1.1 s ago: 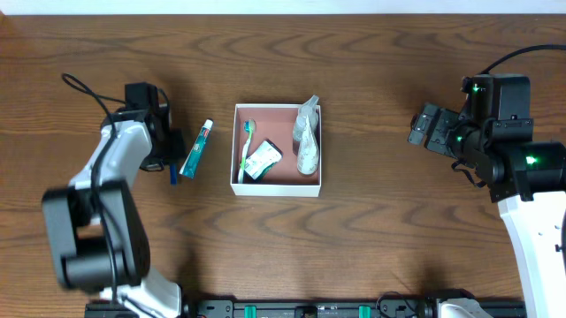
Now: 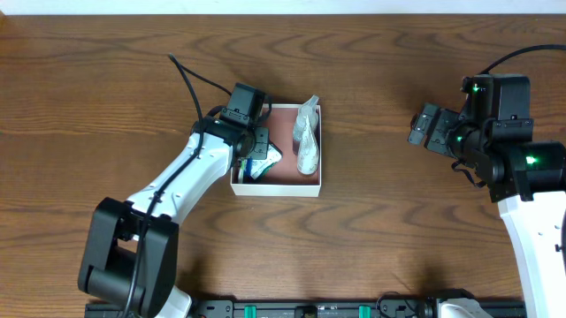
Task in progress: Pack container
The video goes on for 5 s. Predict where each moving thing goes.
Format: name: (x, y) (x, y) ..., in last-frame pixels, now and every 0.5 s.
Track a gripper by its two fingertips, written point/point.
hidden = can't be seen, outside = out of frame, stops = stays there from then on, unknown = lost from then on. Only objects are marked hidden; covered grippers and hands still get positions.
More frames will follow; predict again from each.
blue razor: (250, 155) (259, 147) (259, 147) (259, 147) (259, 147) (258, 147) (257, 149) (255, 151) stops
teal toothpaste tube: hidden hidden (196, 149) (196, 151) (202, 145) (224, 133) (250, 139) (277, 146) (287, 151) stops
left gripper: (247, 152)/(257, 153) (220, 144)/(238, 146) (185, 142)/(205, 144) (189, 148)/(204, 151) (197, 146)/(208, 147) (217, 140)/(229, 141) (243, 143)/(253, 144) (268, 145)/(278, 146) (232, 153)/(245, 151) (206, 162)/(215, 157) (194, 183)/(202, 174)

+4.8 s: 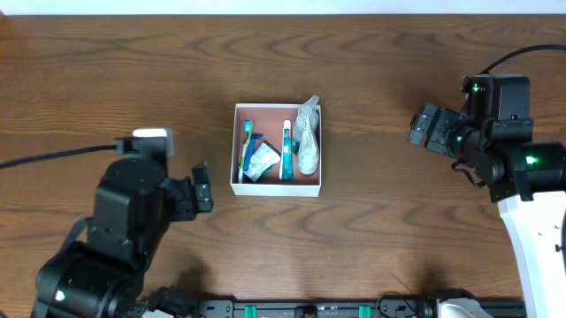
left gripper: (197, 170)/(206, 163) (190, 203)/(195, 189) (202, 219)/(208, 206) stops
right gripper: (410, 138)/(416, 117) (410, 138)/(416, 117) (410, 138)/(416, 117) (410, 138)/(416, 117) (411, 139)/(416, 118) (413, 160)/(417, 141) (417, 208)/(415, 192) (410, 219)/(408, 206) (405, 219)/(403, 206) stops

